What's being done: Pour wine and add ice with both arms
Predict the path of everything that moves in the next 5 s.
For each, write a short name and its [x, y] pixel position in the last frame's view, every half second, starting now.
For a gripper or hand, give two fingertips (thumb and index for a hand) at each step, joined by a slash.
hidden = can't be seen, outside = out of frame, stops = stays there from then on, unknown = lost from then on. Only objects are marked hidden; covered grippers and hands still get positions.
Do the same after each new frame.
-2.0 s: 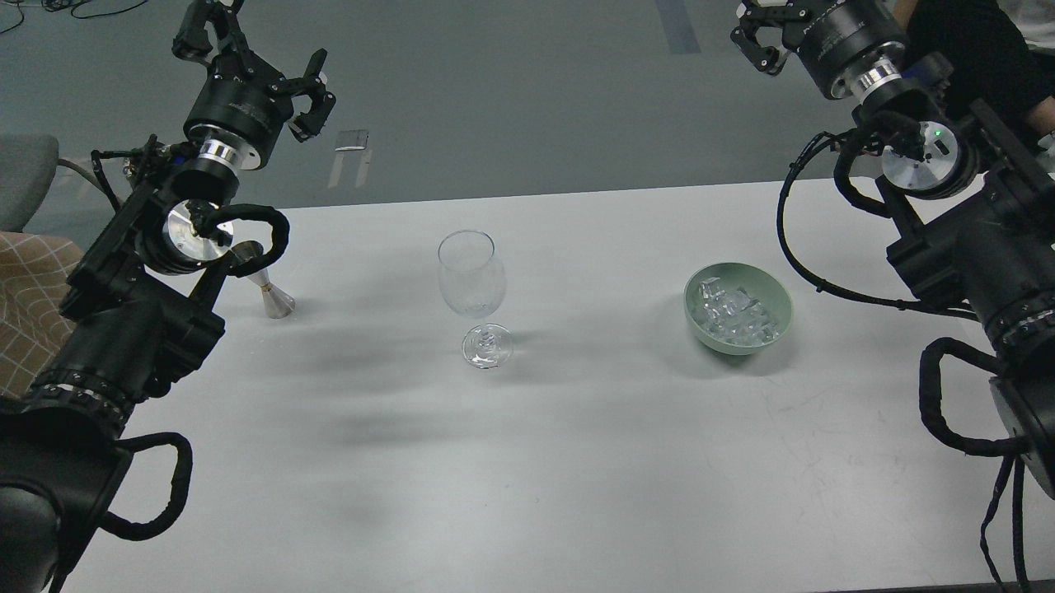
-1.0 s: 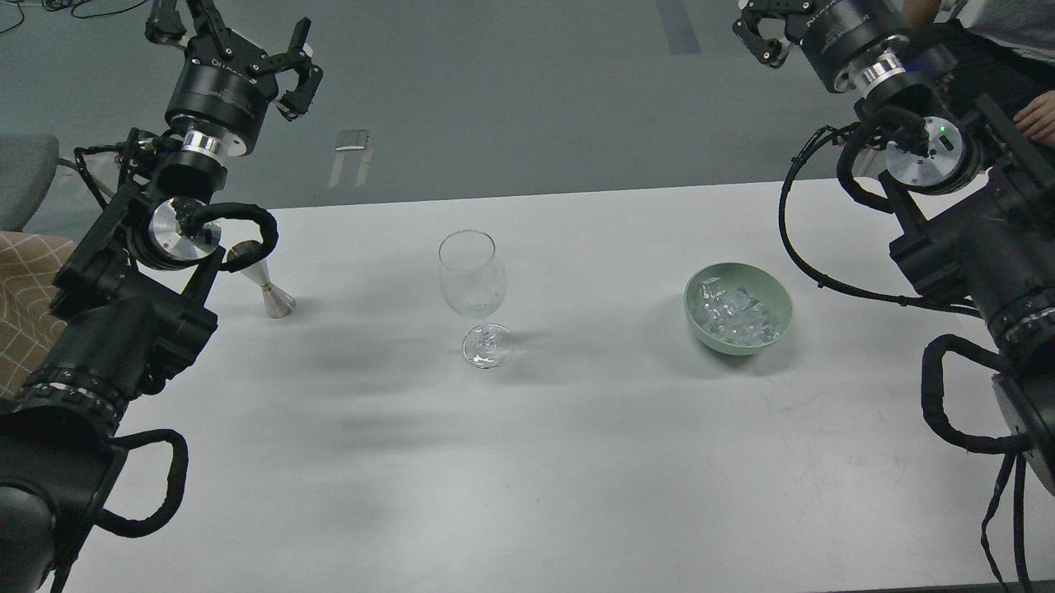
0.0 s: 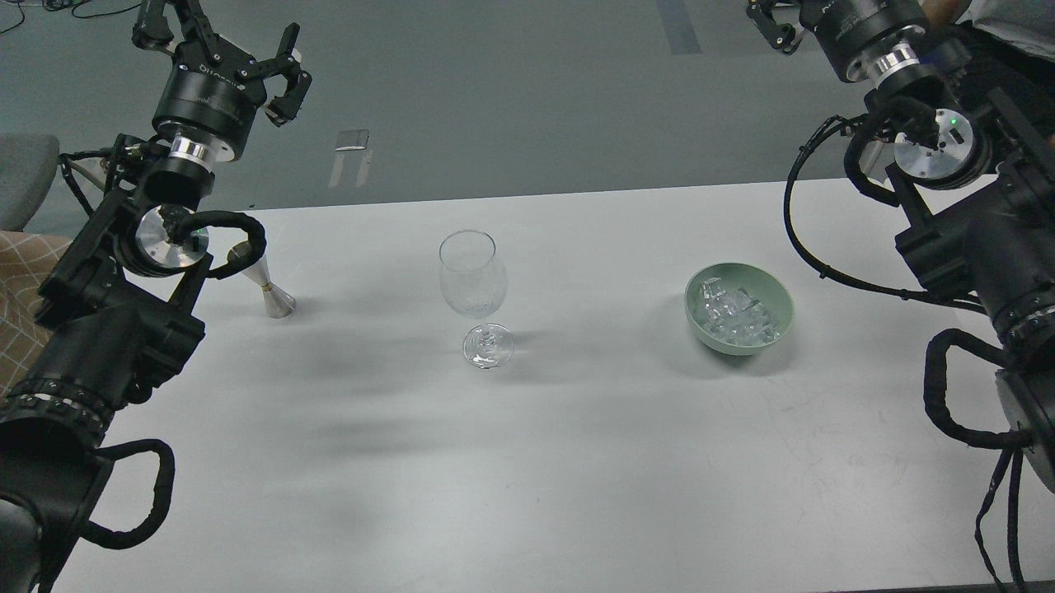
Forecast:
robot's left gripper: outside/[289, 26] [199, 33]/[284, 88] [136, 130]/[223, 184] [163, 193]/[242, 240] [215, 244]/[286, 273] [229, 282]/[284, 294] [225, 304]/[280, 314] [222, 291]/[287, 302] [214, 288]/[273, 297] [212, 280]/[265, 286] [222, 282]/[272, 287]

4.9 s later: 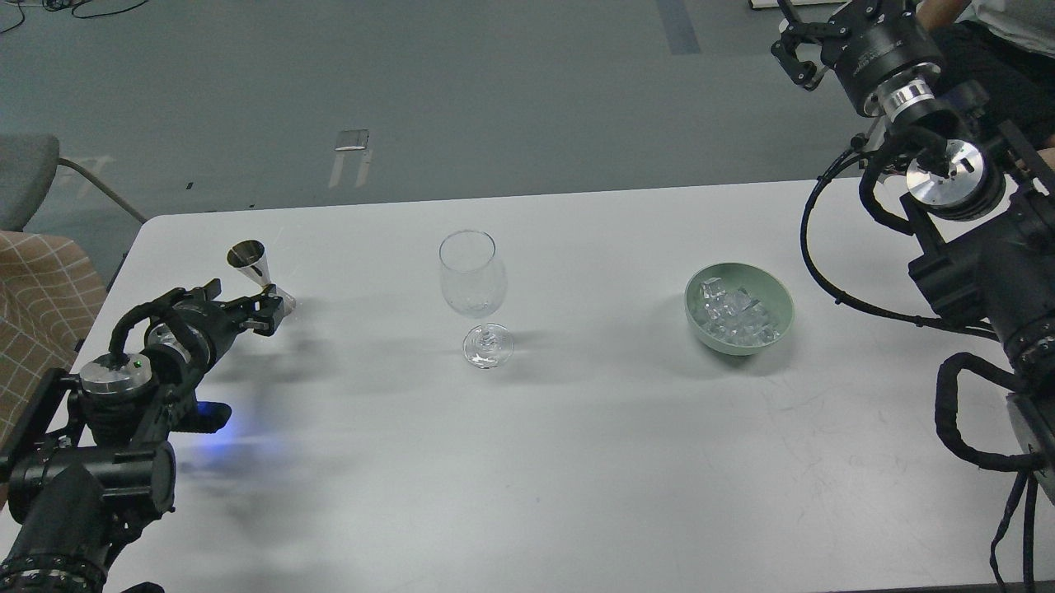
metal jigger: [264, 280] [264, 280] [262, 278] [262, 262] [262, 246] [236, 179] [232, 128] [295, 163] [342, 199] [386, 232] [392, 245]
robot's left gripper: [220, 284]/[271, 288] [235, 271]/[277, 274] [237, 269]/[276, 271] [258, 261]/[280, 262] [261, 257]/[275, 257] [241, 175]/[245, 175] [241, 127]/[242, 128] [314, 159]/[316, 160] [357, 198]/[357, 198] [401, 233]/[401, 233] [394, 238]/[394, 238]
robot's right gripper: outside outside outside outside/[784, 0] outside/[787, 2] outside outside outside outside outside/[811, 5] outside/[810, 7]

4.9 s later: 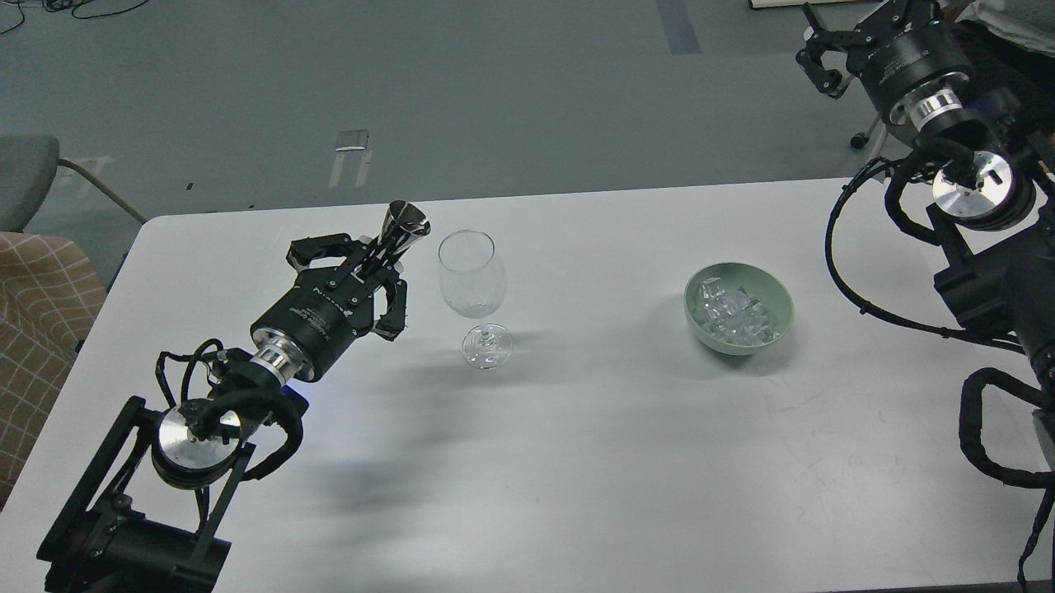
metal jigger: [389, 244] [407, 249] [410, 243] [413, 237] [404, 235] [403, 230] [399, 214] [394, 193] [404, 187] [347, 150] [274, 156]
robot's left gripper: [395, 239]/[395, 239] [413, 243]/[413, 243] [413, 234]/[413, 234] [418, 233]/[418, 233] [406, 224]/[406, 224] [406, 214]/[406, 214] [409, 190]/[409, 190] [395, 171]/[395, 171] [405, 170]/[405, 170] [364, 108]/[364, 108] [265, 155]/[265, 155]
robot's right gripper: outside/[810, 7] outside/[811, 6] outside outside outside outside outside outside outside outside outside/[864, 4]

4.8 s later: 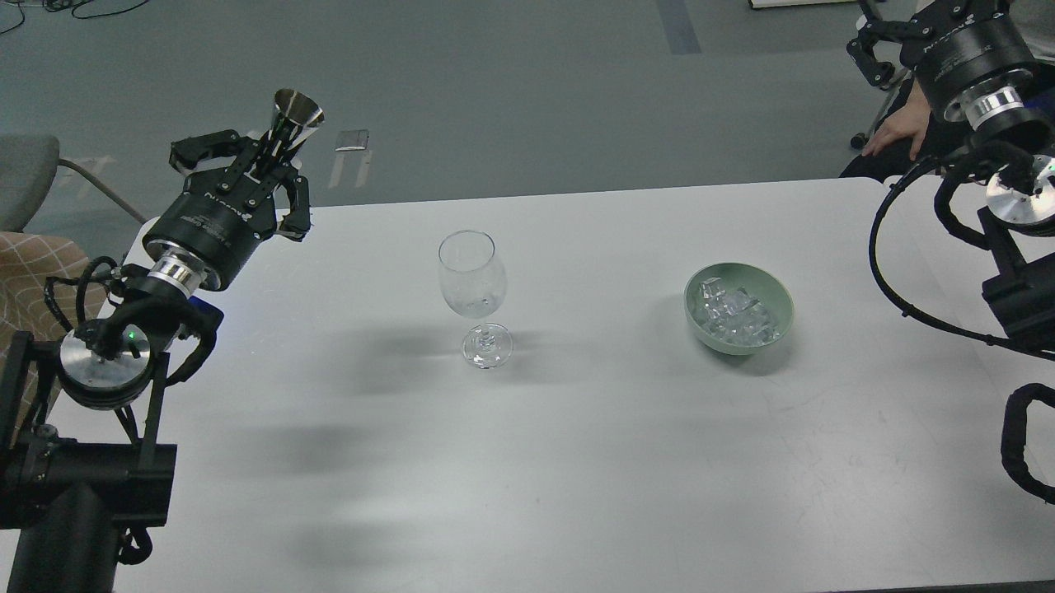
metal jigger: [279, 142] [266, 179] [252, 217] [252, 226] [258, 239] [260, 245] [259, 248] [263, 258] [268, 264] [273, 269] [277, 272]
robot's left gripper: [290, 132]/[290, 132] [249, 195]/[249, 195] [261, 218]/[261, 218] [254, 224]/[254, 224] [267, 248]/[267, 248] [260, 243]/[269, 243] [252, 242]/[274, 242] [251, 243]/[276, 242] [250, 243]/[278, 242] [243, 244]/[284, 244] [241, 244]/[289, 243]
robot's right gripper: outside outside/[871, 18] outside/[872, 31] outside/[880, 29] outside/[872, 44] outside/[866, 45] stops

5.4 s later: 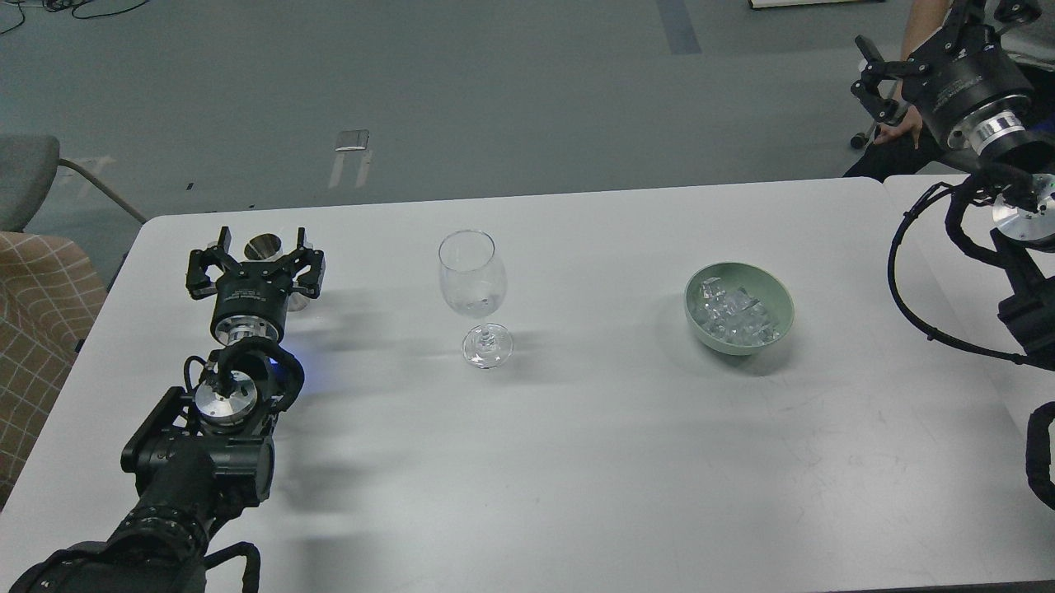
human hand: [917, 147]/[875, 143] [915, 155]/[874, 153] [912, 165]/[864, 163] [908, 148]/[870, 161] [912, 157]/[862, 167] [912, 158]/[862, 167] [910, 156]/[867, 169] [907, 156]/[854, 165] [907, 150]/[857, 160] [907, 164]/[859, 168] [909, 161]/[856, 169]
robot's left gripper: [227, 230]/[297, 230] [171, 127]/[256, 135] outside/[236, 7] outside outside outside/[250, 19] outside/[246, 12] outside/[252, 8] outside/[247, 6] outside/[240, 4] outside/[237, 6]
robot's right gripper: outside/[864, 38] outside/[869, 22] outside outside [792, 20]/[838, 54] [741, 233]/[797, 225] [737, 298]/[769, 286] [726, 308]/[760, 295] [711, 312]/[743, 300] [715, 309]/[736, 301] [716, 316]/[737, 307]

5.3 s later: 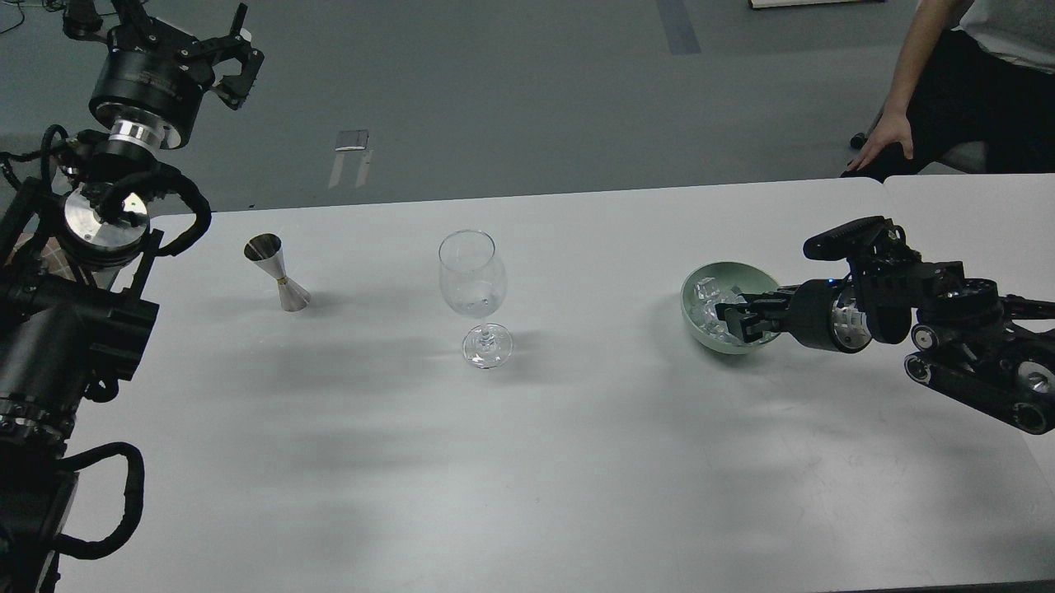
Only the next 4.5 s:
clear ice cube: [730, 301] [759, 240] [701, 161] [577, 164] [441, 197] [447, 206] [474, 291] stops
robot's left gripper: outside/[236, 6] outside/[230, 4] outside outside outside outside outside outside [144, 6]/[234, 55] [161, 65]/[246, 105]
robot's right gripper: [723, 316]/[737, 310] [749, 277]/[762, 272] [707, 153]/[721, 150] [511, 179]/[523, 174] [428, 213]/[441, 207] [428, 226]/[447, 216] [433, 224]/[459, 212] [457, 76]/[517, 74] outside outside

